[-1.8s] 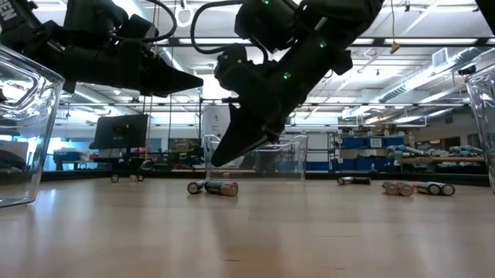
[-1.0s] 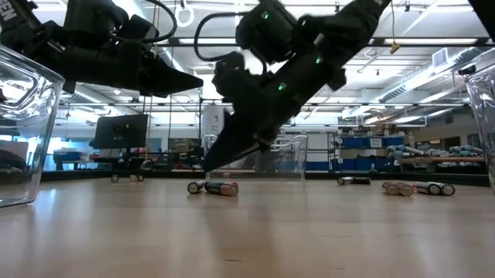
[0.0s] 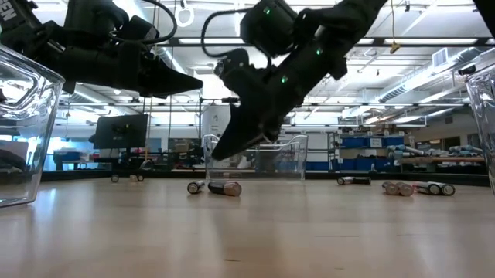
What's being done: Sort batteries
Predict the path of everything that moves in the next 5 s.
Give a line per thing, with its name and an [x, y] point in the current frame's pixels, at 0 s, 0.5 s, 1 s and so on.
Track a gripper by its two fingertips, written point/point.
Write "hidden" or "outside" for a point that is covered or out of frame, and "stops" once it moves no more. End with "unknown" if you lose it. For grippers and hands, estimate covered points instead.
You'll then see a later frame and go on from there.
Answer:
red and black battery: [225, 187] [225, 187] [241, 186] [264, 185] [283, 183] [288, 182] [289, 182] [291, 182] [297, 174] [308, 154] [317, 137]
black and copper battery: [224, 188] [224, 188] [229, 188] [233, 187] stops
robot's right gripper: [216, 156]/[218, 157] [216, 159]/[218, 161] [214, 179]/[214, 179] [239, 170]/[241, 171] [270, 177]/[274, 176] [280, 188]/[283, 188] [277, 183]/[280, 182] [291, 181]/[293, 180] [294, 188]/[296, 187] [300, 180]/[300, 180] [330, 121]/[329, 122]

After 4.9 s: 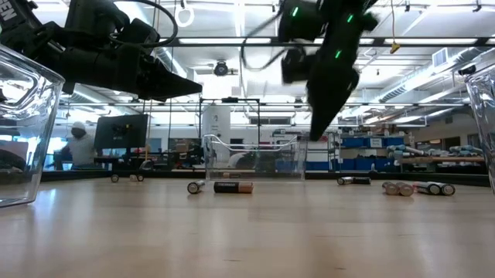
black and copper battery: [404, 189] [404, 189] [404, 189] [404, 189] [404, 189] [404, 189] [404, 189] [404, 189] [407, 189] [413, 189] [419, 189]
robot's right gripper: [316, 138]/[315, 139] [425, 68]/[423, 72] outside outside outside outside [461, 54]/[454, 60] [387, 115]/[389, 122] [384, 156]/[384, 161] [388, 186]/[384, 181] [380, 185]/[382, 181]

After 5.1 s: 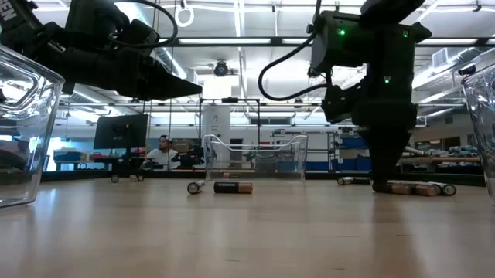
black and copper battery: [393, 188] [398, 188] [345, 157] [262, 115] [261, 144] [260, 160] [260, 160] [260, 160] [260, 160] [258, 166] [256, 175]
black and copper battery: [420, 189] [426, 189] [452, 188] [471, 188] hidden hidden hidden hidden hidden hidden hidden
silver and green battery: [428, 188] [435, 188] [481, 188] hidden hidden hidden hidden hidden hidden hidden hidden
robot's right gripper: [380, 188]/[383, 184] [377, 193]/[378, 192] [324, 156]/[325, 157] [252, 112]/[254, 112] [249, 151]/[251, 152] [251, 158]/[253, 158] [250, 157]/[252, 157] [251, 157]/[253, 157] [251, 157]/[253, 157] [249, 157]/[254, 157] [243, 126]/[246, 125]

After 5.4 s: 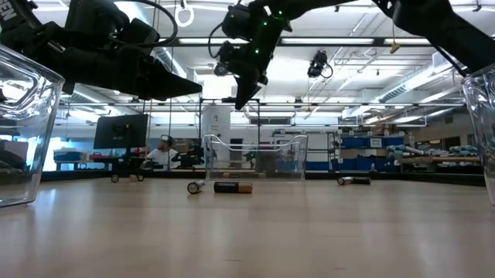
black and copper battery: hidden hidden hidden hidden hidden hidden hidden [442, 187] [396, 184] [358, 183] [358, 184]
robot's right gripper: [238, 108]/[238, 108] [242, 119]/[242, 119] [315, 123]/[315, 123] [445, 127]/[445, 127] outside outside outside outside [413, 156]/[412, 156] [347, 184]/[347, 183] [348, 183]/[348, 183]

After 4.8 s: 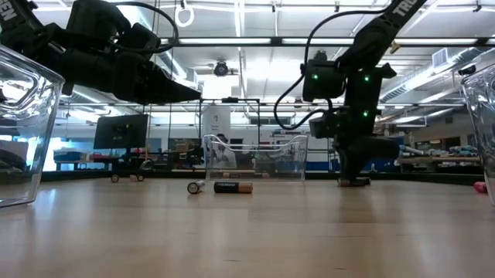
black and copper battery: [353, 183] [366, 185] [371, 186] [377, 187] [360, 175] [288, 118] [259, 114] [260, 147] [266, 162] [266, 166] [264, 168]
robot's right gripper: [347, 186]/[346, 186] [351, 166]/[350, 166] [377, 185]/[366, 183] [372, 196]/[366, 194] [348, 181]/[346, 180] [272, 111]/[273, 112] [250, 105]/[252, 105] [252, 147]/[253, 147] [262, 159]/[265, 160] [264, 165]/[266, 165] [258, 163]/[259, 164]

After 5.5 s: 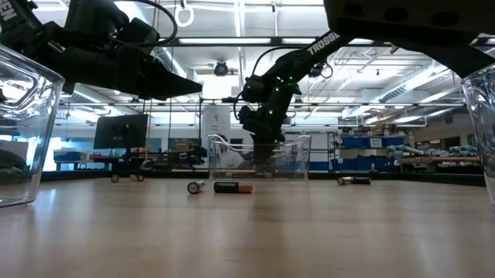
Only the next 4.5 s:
robot's left gripper: [199, 88]/[199, 88] [199, 88]/[199, 88] [199, 89]/[199, 88] [199, 88]/[199, 88] [199, 88]/[199, 88] [199, 89]/[199, 89] [199, 90]/[199, 90] [193, 109]/[193, 109] [136, 130]/[136, 130] [126, 133]/[125, 134]
robot's right gripper: [253, 162]/[256, 162] [252, 150]/[253, 150] [270, 110]/[270, 110] [346, 131]/[346, 131] [463, 133]/[463, 133] outside outside [382, 132]/[382, 132] [327, 116]/[326, 116] [327, 123]/[327, 123]

